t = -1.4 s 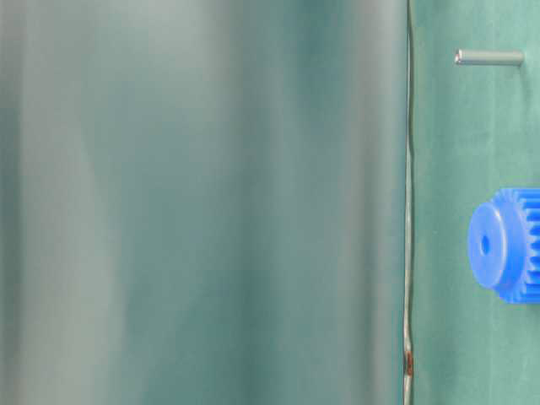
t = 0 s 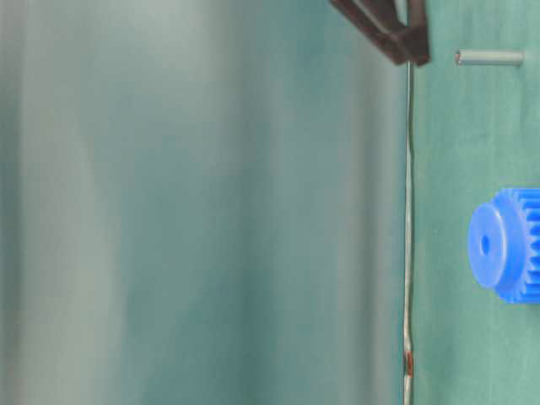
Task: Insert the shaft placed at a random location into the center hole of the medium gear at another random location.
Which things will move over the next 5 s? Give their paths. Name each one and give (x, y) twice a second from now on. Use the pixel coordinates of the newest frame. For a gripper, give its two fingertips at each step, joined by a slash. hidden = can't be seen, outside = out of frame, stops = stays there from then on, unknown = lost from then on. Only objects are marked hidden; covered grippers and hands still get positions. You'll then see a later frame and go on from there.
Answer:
silver metal shaft: (489, 57) (489, 57) (489, 57) (489, 57) (459, 59) (420, 60) (408, 95) (417, 155) (422, 221) (428, 243) (444, 244)
black robot gripper: (423, 64)/(401, 63) (474, 77)/(449, 72) (473, 73)/(459, 70) (467, 71)/(459, 70) (435, 72)/(429, 71) (396, 73)/(391, 72) (383, 109)/(379, 107) (390, 170)/(385, 168) (393, 237)/(389, 234) (398, 259)/(394, 256) (414, 260)/(409, 257)

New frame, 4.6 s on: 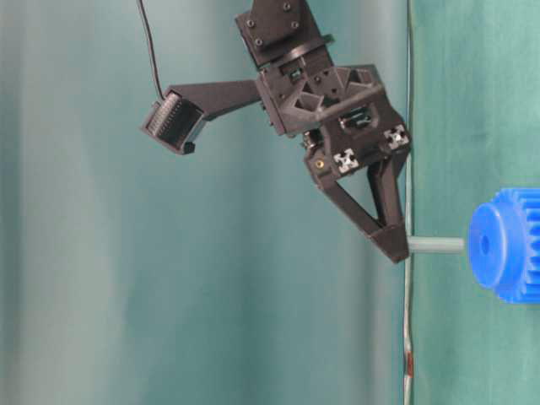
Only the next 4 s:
silver metal shaft: (429, 245) (448, 244) (482, 244) hidden hidden hidden (507, 245) stops
black robot gripper: (399, 261)/(395, 257) (418, 260)/(413, 256) (453, 259)/(447, 256) (479, 260)/(472, 256) (486, 264)/(464, 251) (454, 247)/(428, 232) (394, 215)/(374, 204) (389, 169)/(372, 163) (388, 169)/(371, 163)

